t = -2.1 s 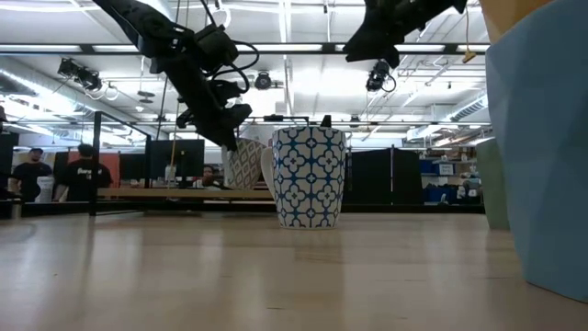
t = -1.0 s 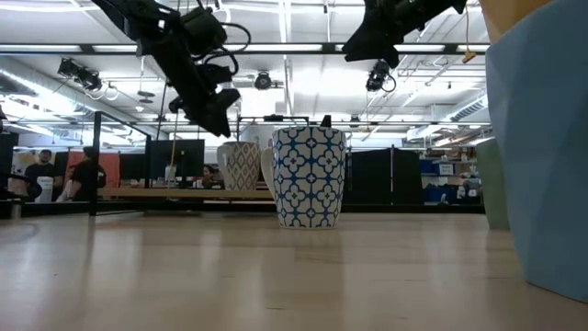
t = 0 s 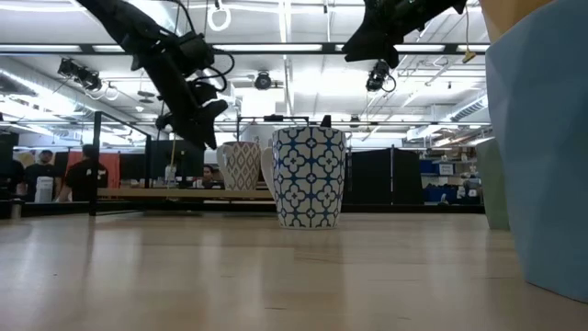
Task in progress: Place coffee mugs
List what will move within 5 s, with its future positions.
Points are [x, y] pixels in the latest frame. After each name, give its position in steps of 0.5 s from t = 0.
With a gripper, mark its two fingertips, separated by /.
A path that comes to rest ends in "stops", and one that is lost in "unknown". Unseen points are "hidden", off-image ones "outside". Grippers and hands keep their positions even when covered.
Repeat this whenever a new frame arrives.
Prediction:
robot's left gripper: [205, 149]/[215, 149] [217, 148]/[227, 147] [215, 134]/[224, 134] [234, 93]/[238, 87] [244, 57]/[235, 43] [265, 107]/[254, 103] [277, 138]/[266, 140] [276, 144]/[265, 145] [281, 155]/[271, 156] [279, 154]/[272, 154] [276, 156]/[271, 155]
robot's right gripper: [341, 51]/[344, 59] [341, 51]/[344, 59] [341, 50]/[344, 59] [336, 30]/[338, 43] [337, 3]/[338, 20] outside/[340, 12] stops

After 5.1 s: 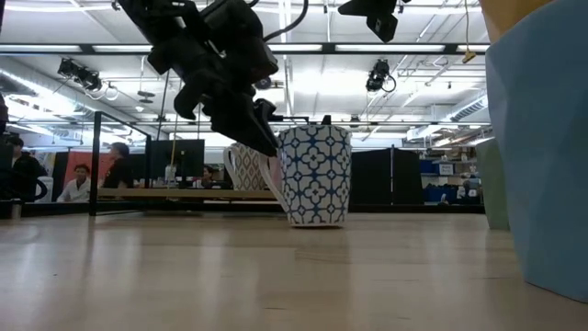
white mug with blue floral pattern: [310, 175] [293, 176] [279, 177] [269, 178] [277, 179] [278, 179] [279, 179] [282, 179] [286, 179] [287, 175] [276, 159]
robot's left gripper: [276, 157]/[271, 157] [267, 152]/[264, 151] [233, 160]/[231, 160] [220, 167]/[215, 167] [224, 165]/[221, 165] [252, 149]/[241, 157] [261, 148]/[247, 151] [266, 160]/[251, 163] [262, 162]/[257, 163] [261, 163]/[257, 164] [248, 142]/[244, 141]

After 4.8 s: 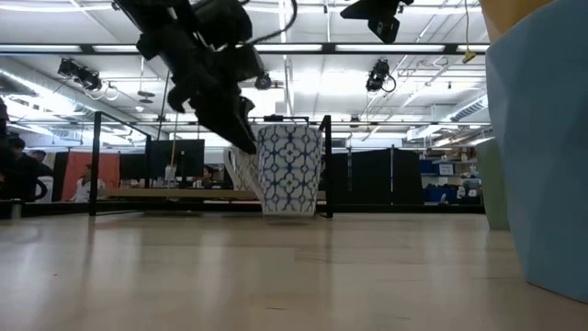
white mug with blue floral pattern: [286, 169] [256, 143] [218, 124] [214, 139] [209, 153] [206, 165] stops
robot's left gripper: [256, 151]/[253, 151] [234, 122]/[231, 121] [185, 103]/[185, 104] [167, 114]/[169, 116] [183, 130]/[186, 131] [188, 149]/[191, 150] [187, 149]/[190, 150] [187, 148]/[192, 150] [181, 146]/[187, 150] [184, 133]/[190, 137] [197, 93]/[201, 91]

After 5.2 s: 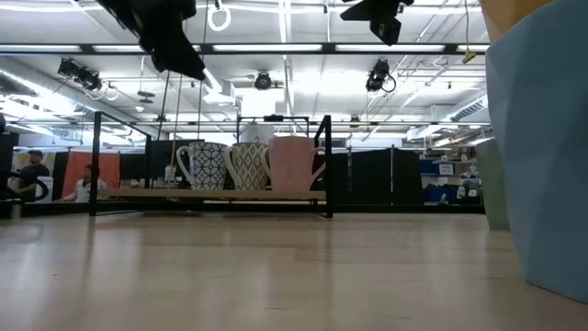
green mug: [518, 183] [518, 183] [518, 183] [518, 183] [518, 183] [513, 183] [469, 161] [383, 88] [300, 71] [241, 105] [243, 123]
robot's left gripper: [204, 78]/[203, 68] [205, 48]/[196, 32] [206, 43]/[196, 25] [207, 42]/[196, 24] [207, 42]/[197, 24] [208, 44]/[199, 28] [210, 58]/[211, 52] [202, 67]/[202, 63] [181, 82]/[178, 80] [168, 91]/[164, 90] [169, 91]/[165, 90]
robot's right gripper: outside/[342, 17] outside/[365, 0] [431, 53]/[427, 66] [481, 117]/[475, 123] [500, 154]/[494, 159] [505, 165]/[501, 169] [478, 162]/[479, 164] [391, 78]/[392, 81] [285, 47]/[286, 48] [250, 106]/[251, 107] [251, 131]/[252, 132]

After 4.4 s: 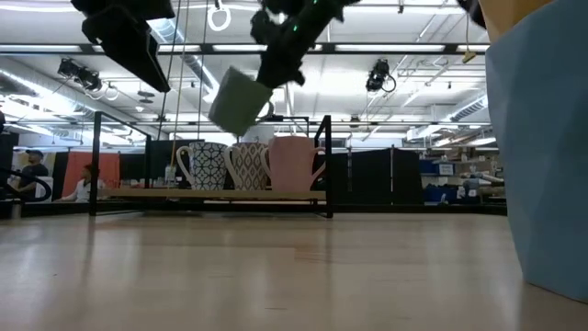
green mug: [241, 101] [243, 119] [245, 137] [247, 152] [246, 152] [246, 151] [247, 153] [250, 157] [250, 160] stops
robot's left gripper: [168, 91]/[164, 90] [168, 91]/[164, 90] [204, 79]/[209, 75] [207, 126]/[213, 128] [201, 132]/[206, 136] stops
robot's right gripper: [253, 94]/[254, 95] [250, 130]/[252, 131] [254, 138]/[255, 139] [256, 139]/[257, 140] [256, 139]/[257, 140] [255, 139]/[257, 140] [255, 138]/[257, 139] [254, 138]/[257, 139] [253, 137]/[257, 139] [246, 131]/[250, 133] [249, 133]/[253, 135]

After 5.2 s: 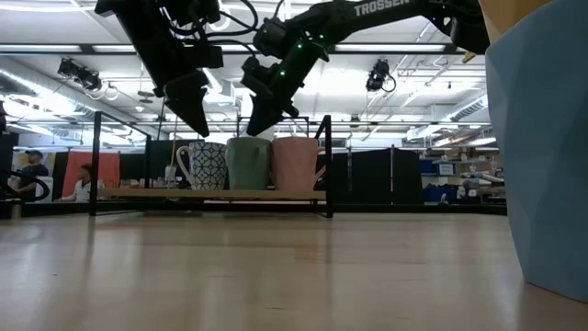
yellow mug: [537, 32] [537, 32] [537, 32] [537, 32] [537, 32] [537, 32] [537, 32] [537, 32] [537, 32] [538, 28] [437, 42]
robot's right gripper: [248, 133]/[252, 135] [261, 93]/[264, 95] [304, 1]/[305, 10] outside outside outside outside outside outside/[539, 5] outside/[542, 1] outside

